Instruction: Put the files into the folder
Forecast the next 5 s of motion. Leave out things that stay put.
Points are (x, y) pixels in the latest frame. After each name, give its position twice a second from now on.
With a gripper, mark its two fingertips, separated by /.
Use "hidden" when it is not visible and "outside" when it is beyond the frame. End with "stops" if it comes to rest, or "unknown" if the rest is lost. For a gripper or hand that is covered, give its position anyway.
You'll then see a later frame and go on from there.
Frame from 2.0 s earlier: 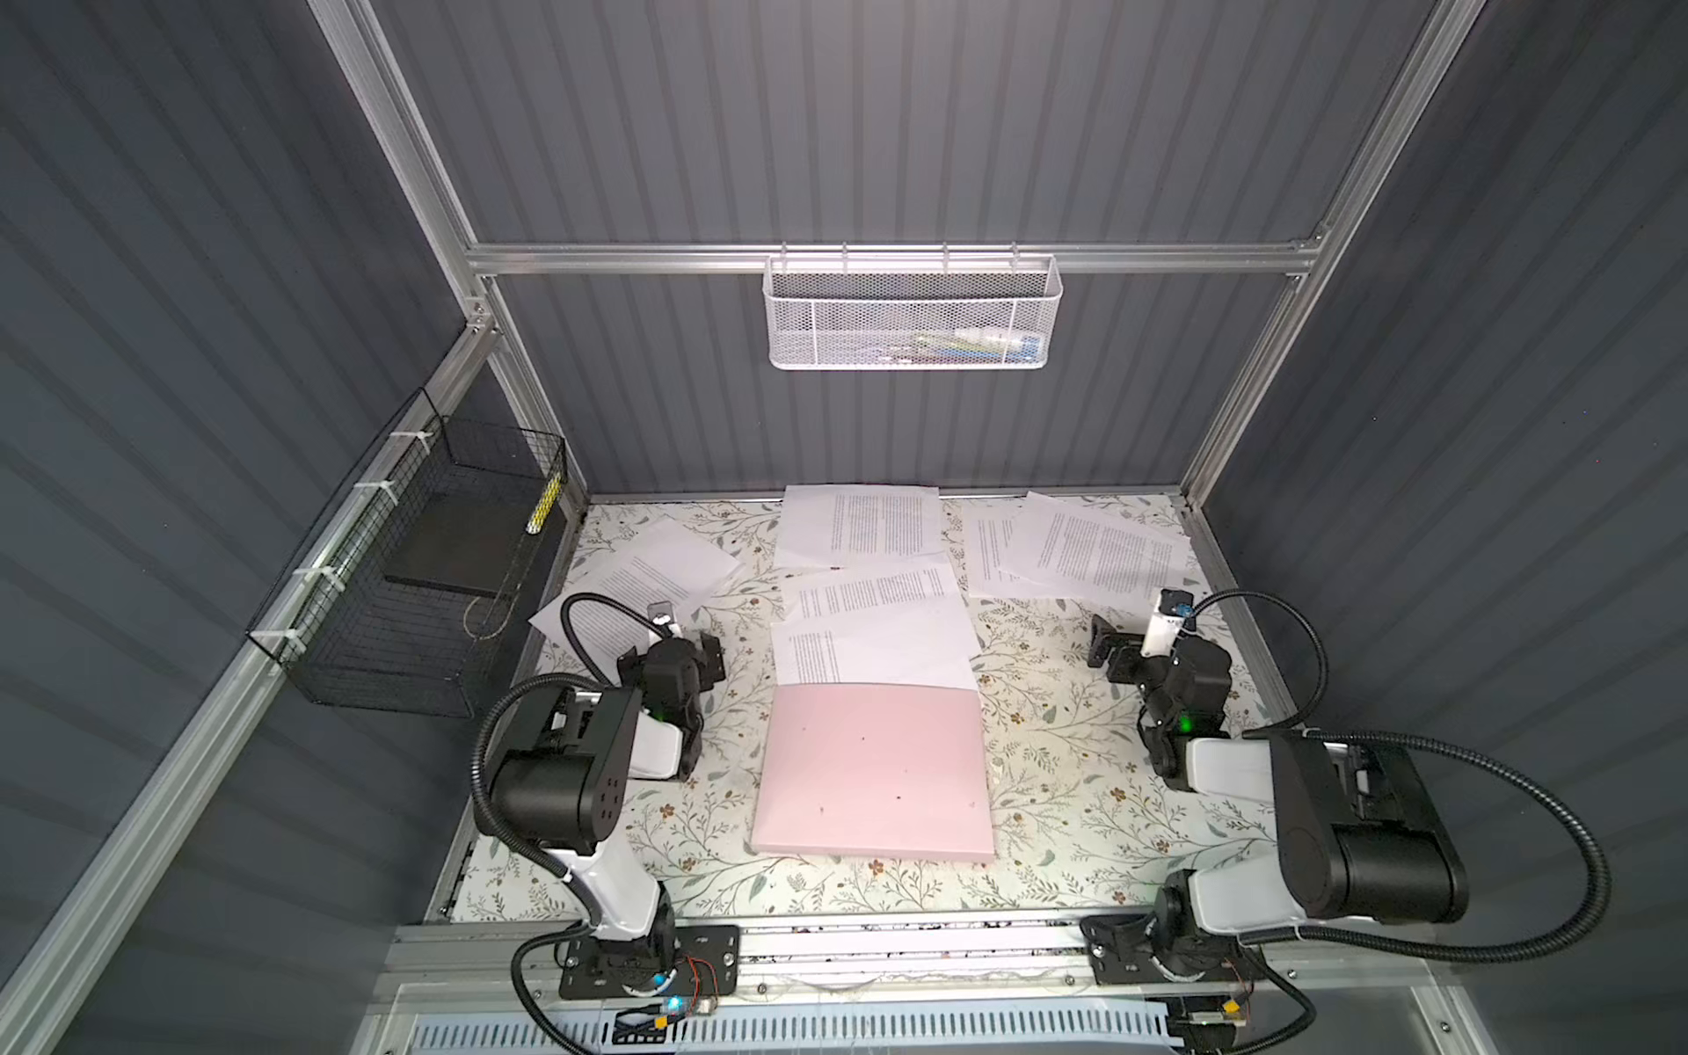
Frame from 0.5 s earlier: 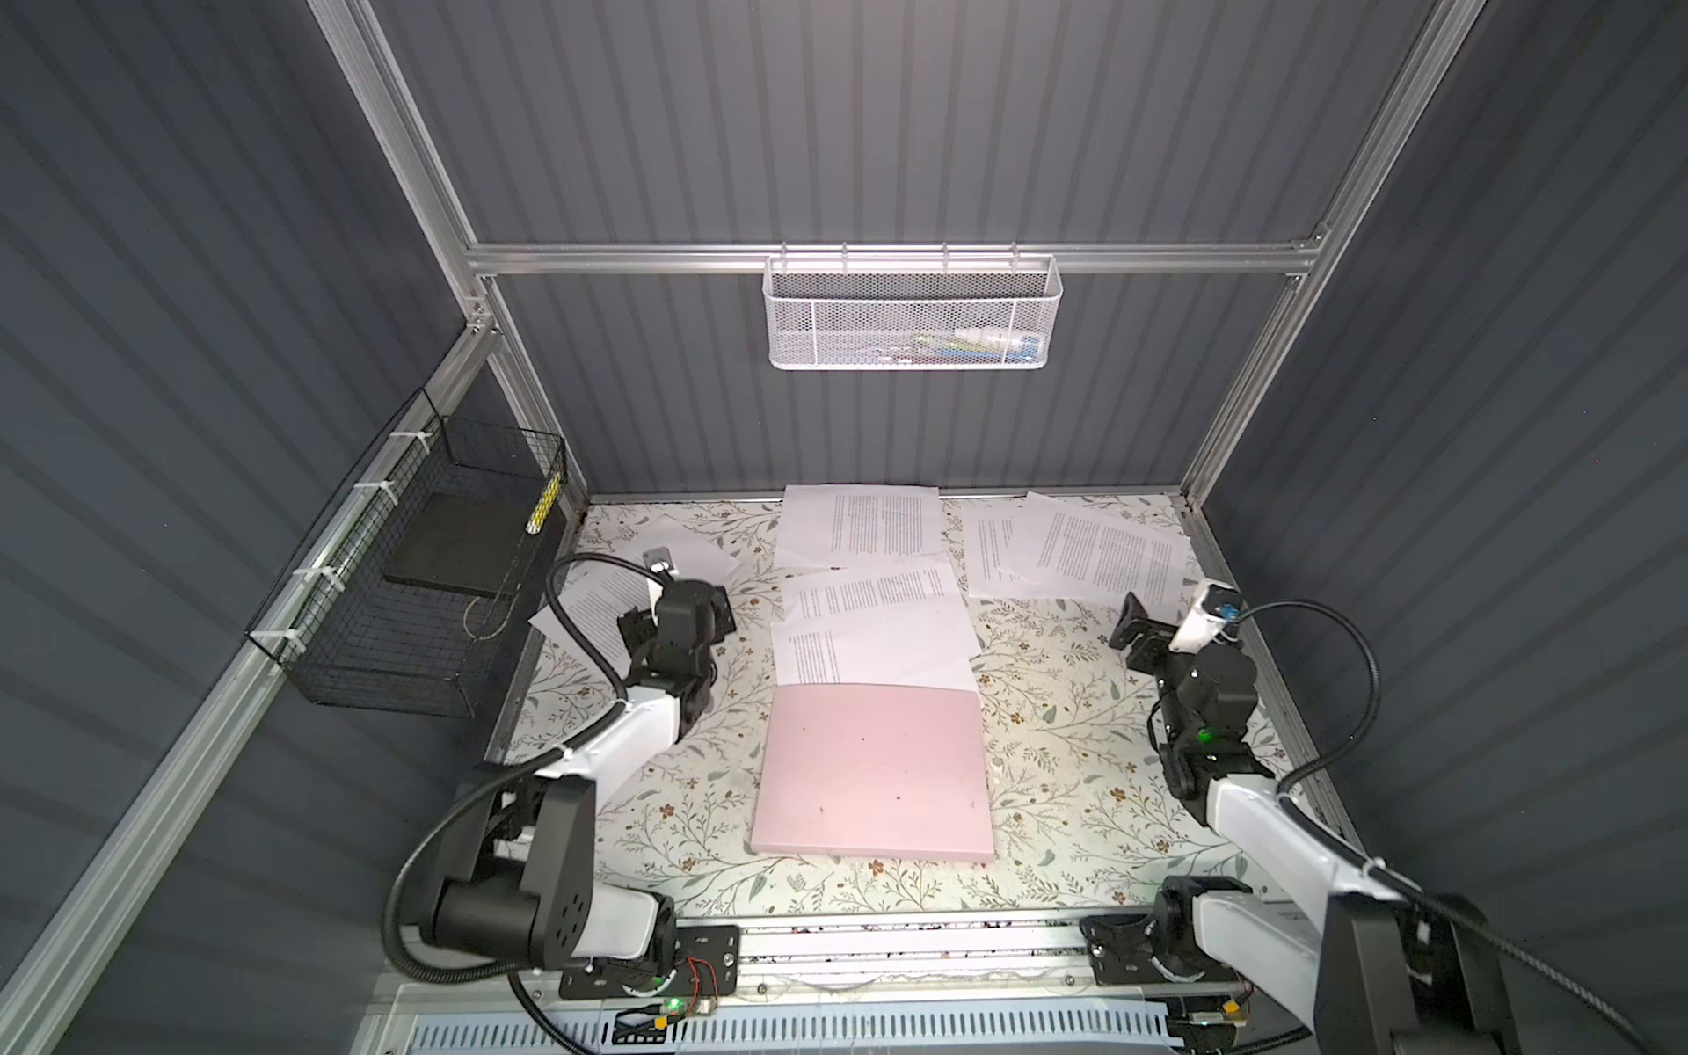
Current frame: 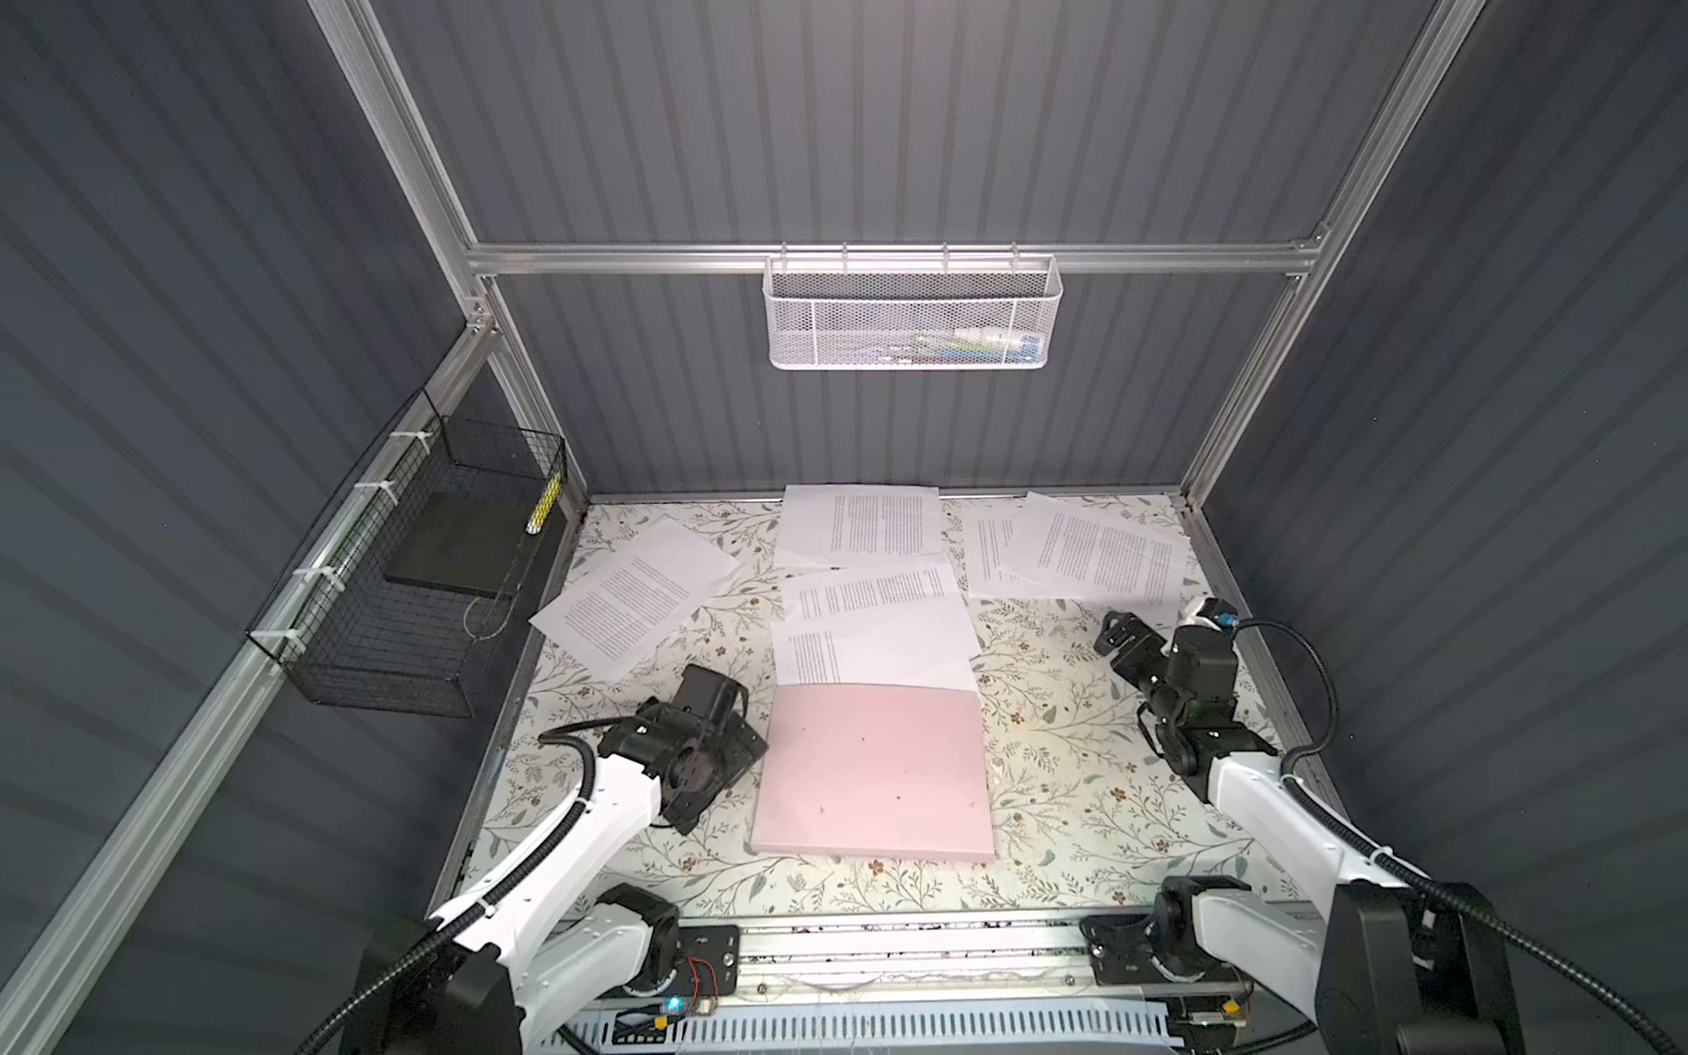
pink folder: (873, 770) (873, 770) (878, 768) (914, 745) (938, 727) (934, 723) (930, 719) (930, 714) (943, 711) (948, 714) (931, 725)
printed paper sheet: (876, 657) (876, 657) (883, 657) (969, 682) (1040, 711) (1045, 715) (1050, 720) (1052, 723) (1066, 724) (1079, 723) (1079, 717)
robot's left gripper: (699, 804)/(750, 749) (736, 861)/(786, 800) (779, 842)/(817, 777) (813, 746)/(855, 696) (840, 679)/(885, 642) (845, 670)/(891, 636) (845, 665)/(890, 630) (842, 662)/(886, 626) (771, 656)/(827, 625) (742, 665)/(803, 638) (745, 645)/(803, 618)
robot's right gripper: (1109, 616)/(1158, 654) (1052, 623)/(1103, 652) (1007, 629)/(1056, 651) (991, 638)/(1037, 659) (965, 660)/(1007, 680) (961, 659)/(1001, 680) (963, 628)/(986, 643) (974, 648)/(975, 649) (1008, 624)/(1010, 625) (961, 611)/(980, 618) (913, 575)/(944, 587)

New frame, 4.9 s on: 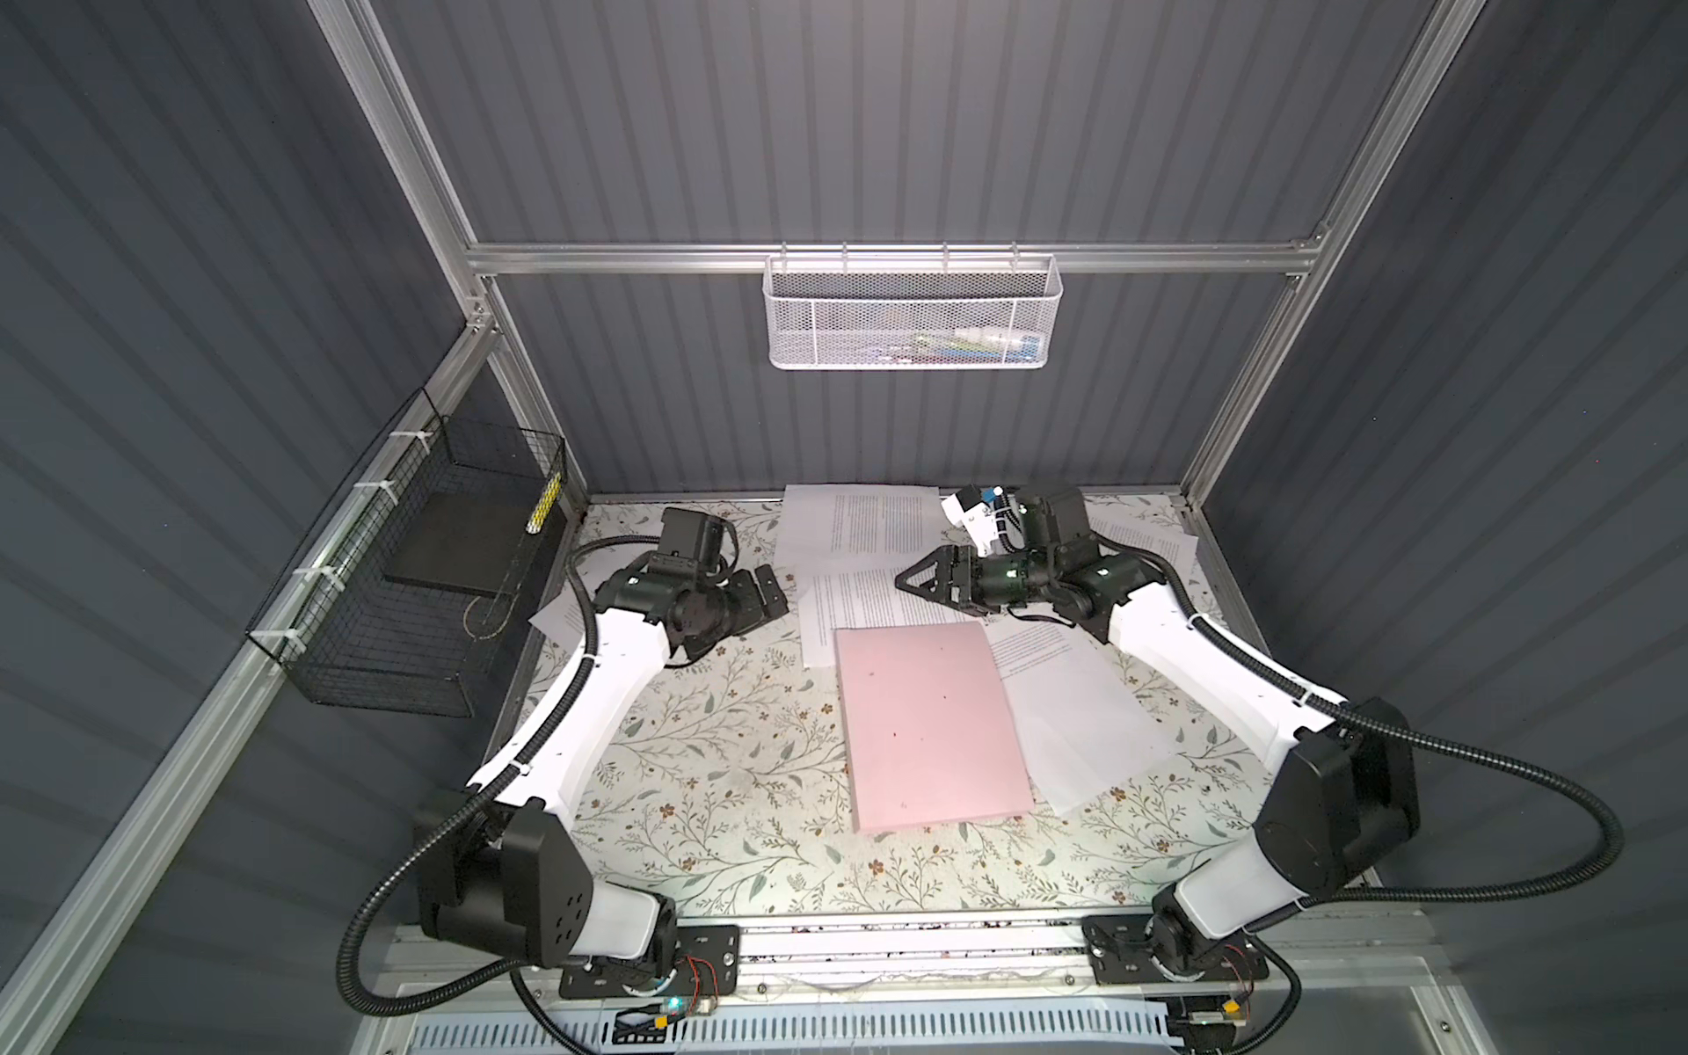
pink folder: (931, 725) (931, 725) (931, 725) (937, 718) (939, 713) (975, 715) (987, 706) (965, 692) (955, 698) stops
printed paper sheet: (886, 607) (886, 607) (886, 607) (886, 605) (889, 604) (903, 598) (921, 590) (938, 585) stops
robot's left gripper: (726, 631)/(786, 602) (818, 724)/(870, 702) (840, 719)/(887, 696) (846, 718)/(891, 694) (854, 710)/(897, 686) (874, 703)/(908, 671) (855, 688)/(889, 654) (768, 623)/(816, 591) (837, 658)/(892, 644) (811, 713)/(867, 698) (801, 704)/(854, 686)
robot's right gripper: (898, 582)/(920, 591) (979, 645)/(1022, 669) (970, 651)/(1003, 677) (969, 637)/(993, 667) (947, 654)/(966, 678) (922, 623)/(948, 640) (869, 623)/(894, 639) (865, 653)/(891, 671) (887, 677)/(899, 694) (936, 676)/(949, 689) (991, 710)/(1002, 720)

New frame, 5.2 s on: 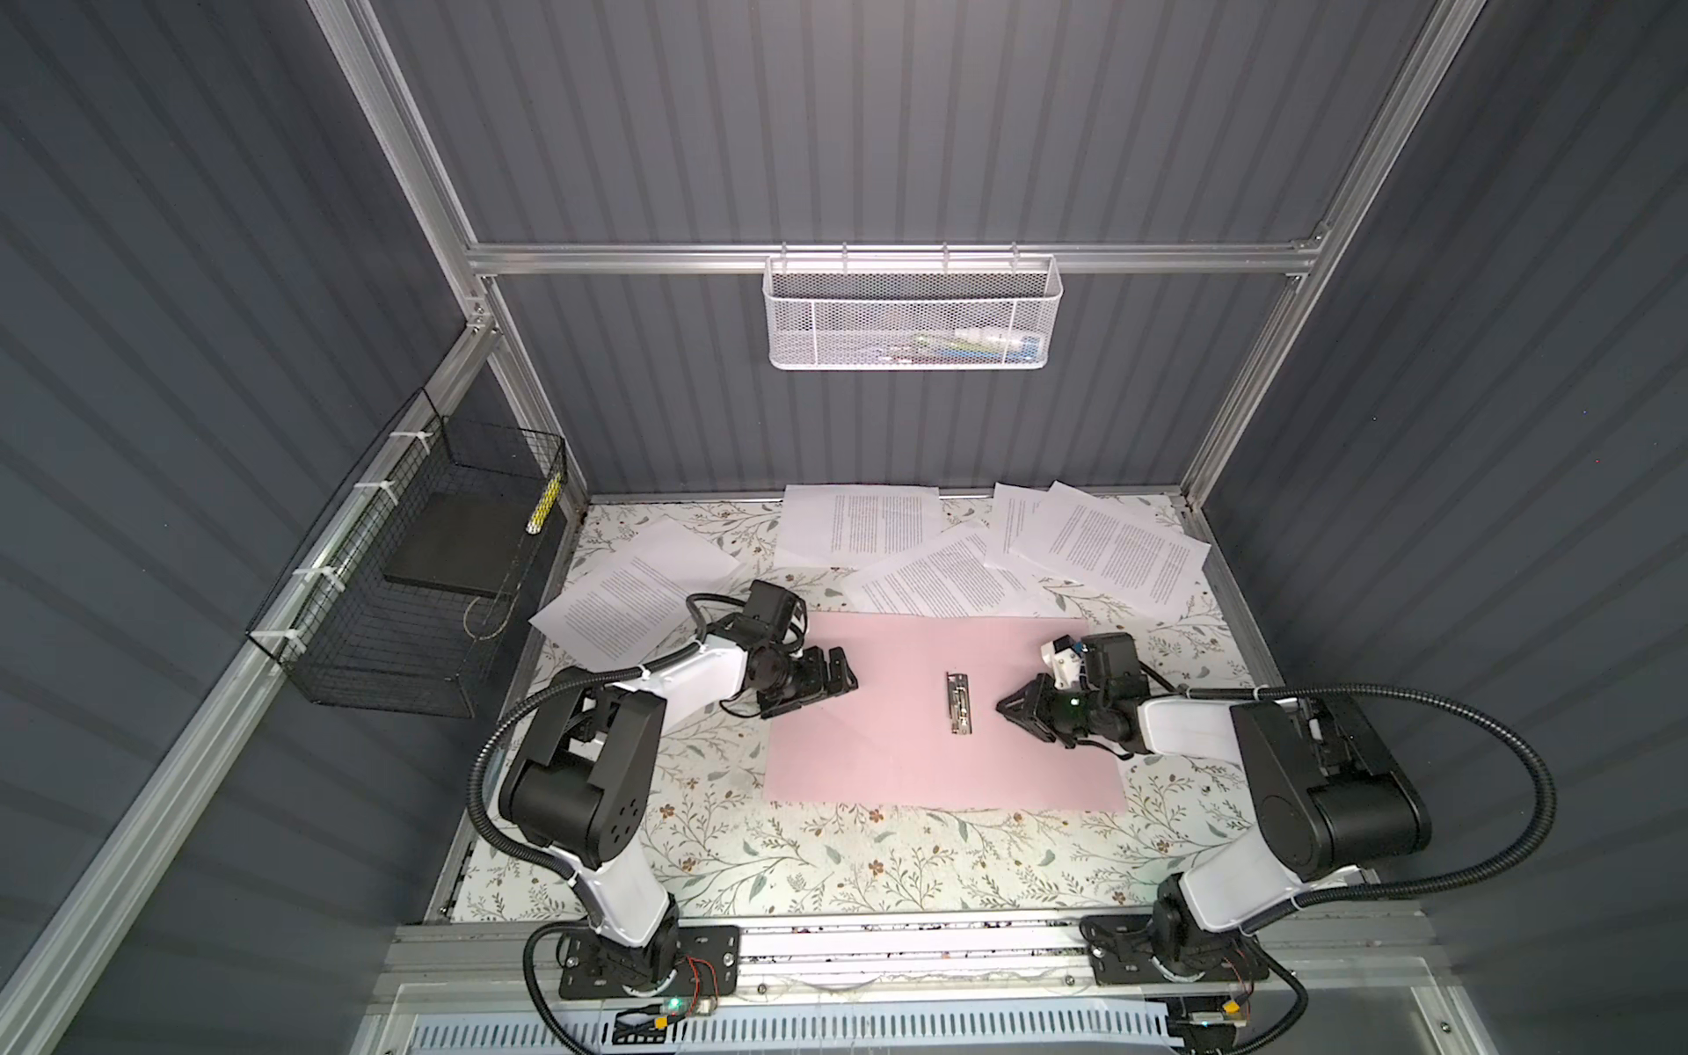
pink folder: (947, 712) (947, 707) (947, 707) (947, 706) (949, 702) (953, 698) (957, 694) (930, 694) (878, 697) stops
printed paper sheet: (947, 586) (947, 586) (947, 586) (947, 586) (946, 586) (944, 586) (943, 586) (928, 590) (905, 597) stops
robot's left gripper: (801, 703)/(854, 685) (805, 701)/(857, 683) (806, 700)/(858, 681) (806, 699)/(858, 681) (804, 697)/(853, 675) (806, 696)/(855, 673) (805, 694)/(854, 671) (782, 687)/(833, 663) (717, 709)/(774, 683) (703, 712)/(762, 688) (698, 714)/(757, 690)
robot's right gripper: (998, 709)/(1006, 715) (968, 720)/(975, 724) (952, 735)/(957, 738) (950, 726)/(954, 728) (954, 724)/(955, 724) (960, 712)/(961, 713) (958, 692)/(959, 693) (944, 723)/(945, 724) (881, 713)/(882, 714) (876, 706)/(878, 707) (878, 696)/(879, 697)

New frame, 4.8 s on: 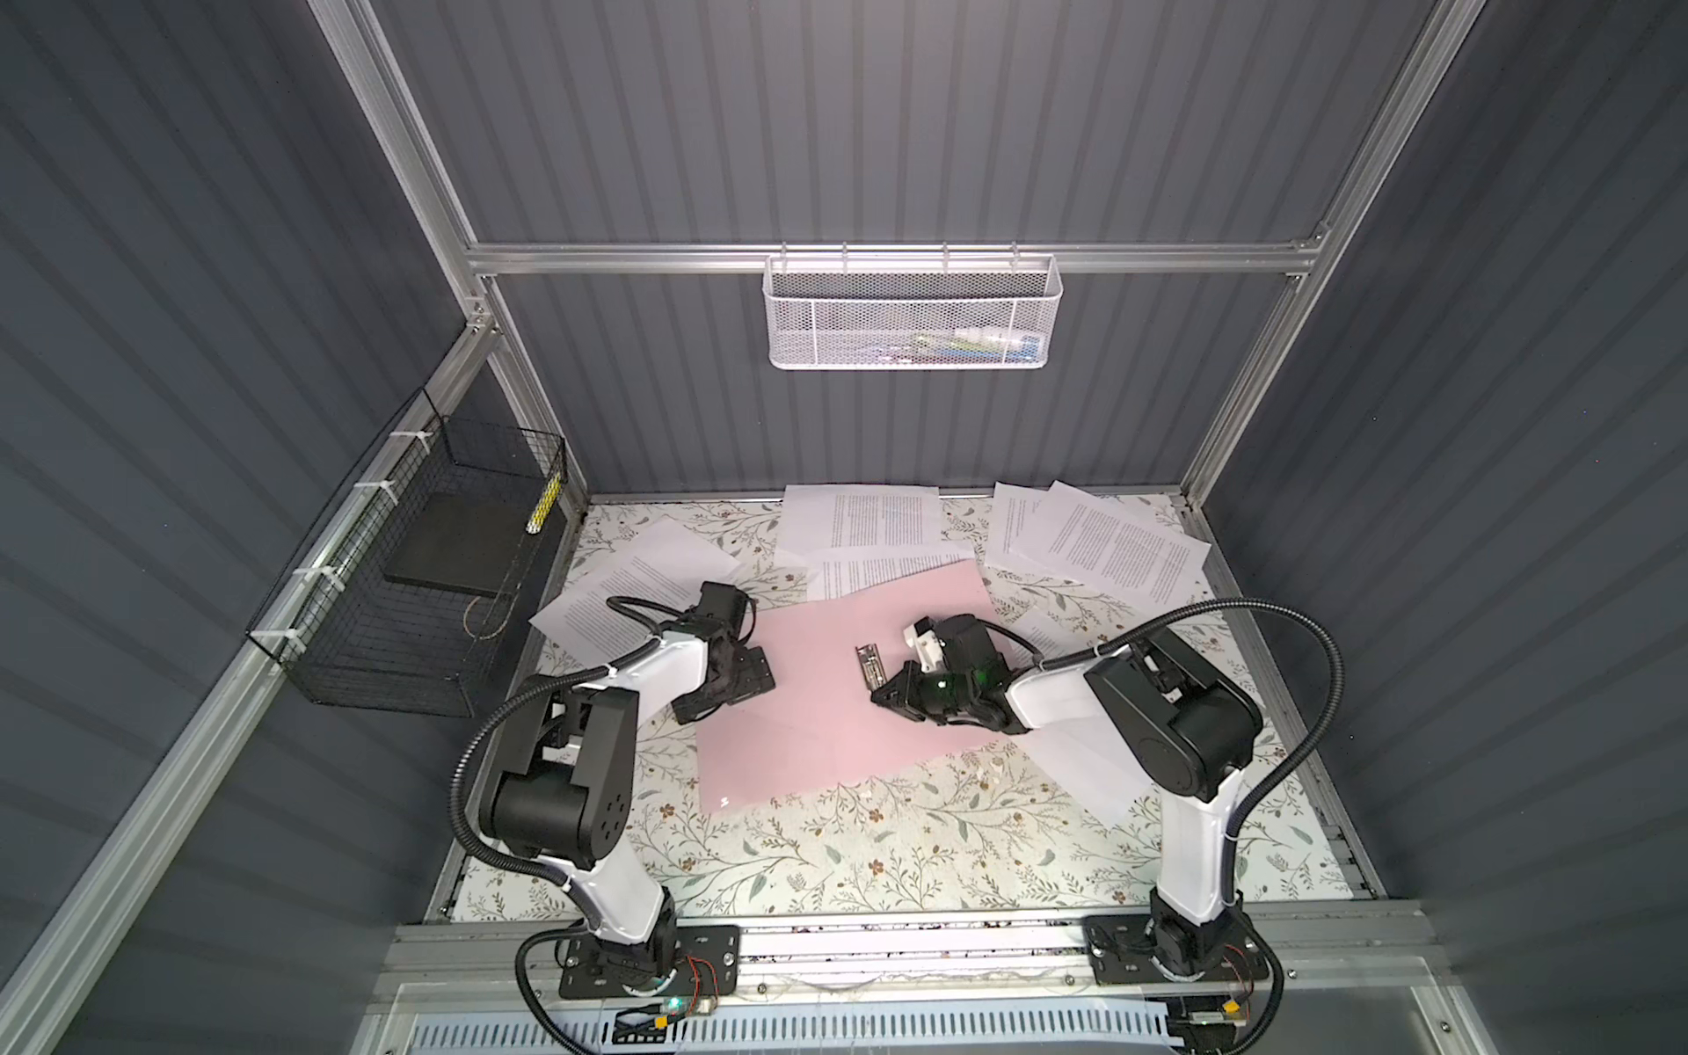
pink folder: (860, 688) (888, 683) (903, 687) stops
robot's left gripper: (698, 714)/(757, 690) (697, 717)/(756, 692) (688, 719)/(747, 694) (690, 721)/(751, 698) (712, 725)/(772, 700) (793, 715)/(852, 699) (816, 737)/(830, 733) (819, 738)/(820, 738) stops
robot's right gripper: (878, 704)/(879, 705) (895, 692)/(896, 692) (909, 711)/(911, 712) (894, 690)/(911, 703) (904, 703)/(918, 711) (906, 714)/(914, 718) (906, 709)/(909, 711) stops

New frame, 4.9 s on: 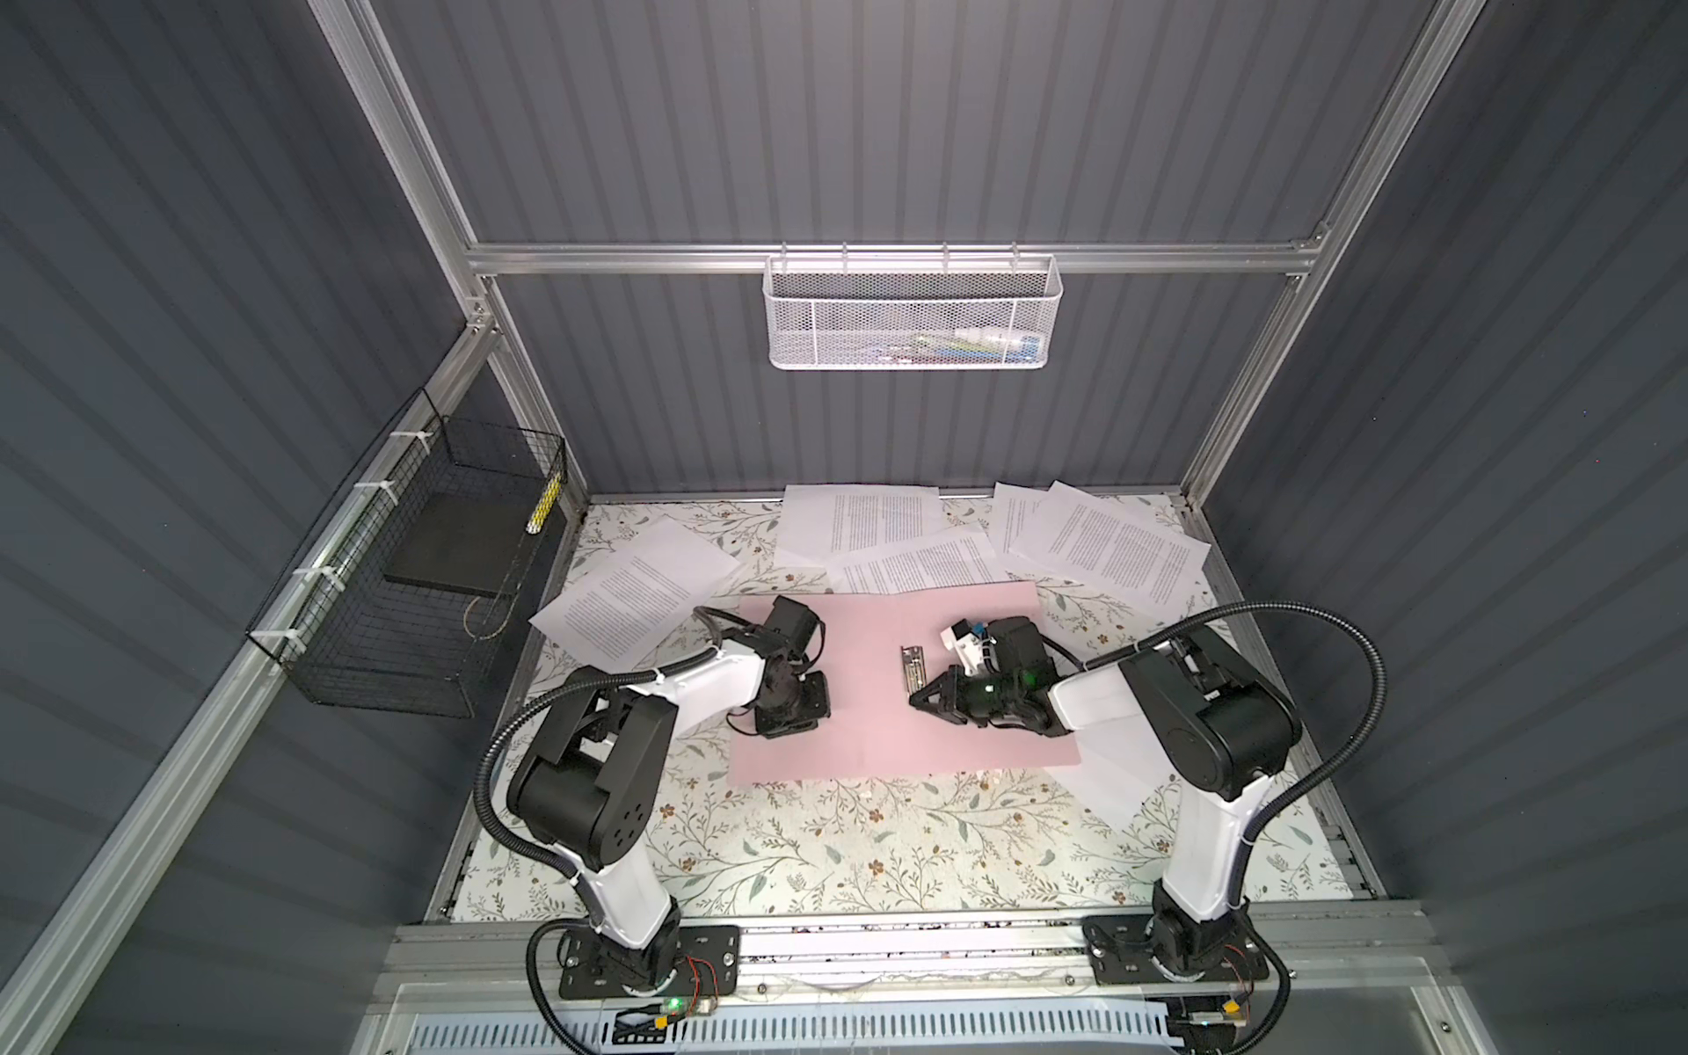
pink folder: (902, 686) (923, 686) stops
printed paper sheet: (633, 599) (633, 599) (633, 599) (633, 599) (633, 599) (633, 599) (633, 599) (635, 605) (645, 634) (660, 678) (664, 699)
robot's left gripper: (810, 731)/(811, 731) (813, 723)/(814, 722) (814, 721)/(814, 720) (814, 721)/(814, 720) (817, 716)/(818, 715) (794, 709)/(834, 698) (709, 643)/(772, 623) (662, 598)/(714, 574) (631, 630)/(682, 600) (652, 707)/(700, 664) (643, 728)/(690, 680)
robot's right gripper: (914, 705)/(915, 706) (939, 708)/(940, 709) (946, 712)/(947, 713) (945, 696)/(953, 708) (951, 688)/(972, 706) (990, 676)/(1030, 697) (990, 656)/(1029, 676) (922, 616)/(960, 623) (853, 608)/(891, 613) (798, 628)/(837, 627) (733, 661)/(775, 658)

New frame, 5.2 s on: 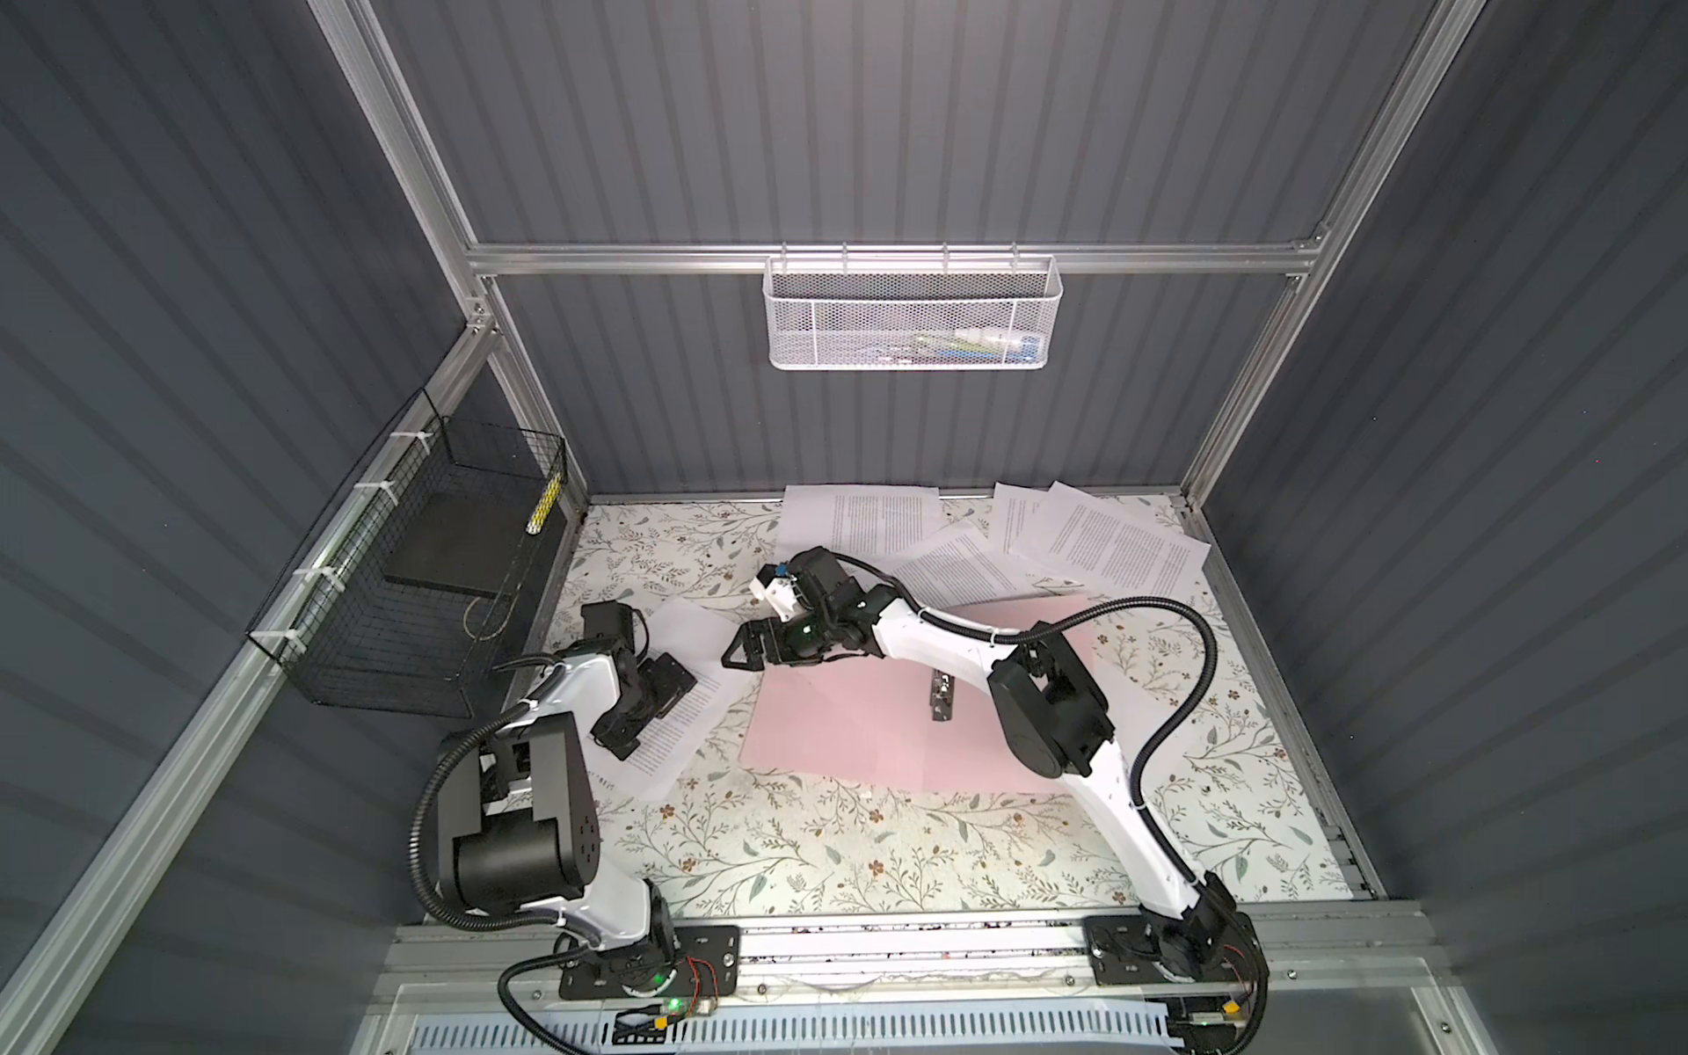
printed paper sheet: (662, 699) (657, 699) (651, 699) (651, 699) (672, 689) (774, 648) (936, 647) (987, 646) (996, 648) stops
robot's left gripper: (638, 740)/(684, 690) (634, 745)/(676, 692) (636, 748)/(678, 694) (638, 748)/(679, 694) (640, 743)/(680, 689) (704, 678)/(741, 628) (861, 707)/(901, 668) (930, 732)/(961, 687) (969, 712)/(982, 679) (994, 687)/(998, 676) (996, 682)/(996, 681)
robot's right gripper: (722, 663)/(764, 659) (719, 648)/(765, 647) (701, 646)/(747, 647) (679, 677)/(715, 682) (715, 676)/(717, 676) (822, 599)/(824, 600) (999, 666)/(1001, 668) (1025, 681)/(1026, 683) stops

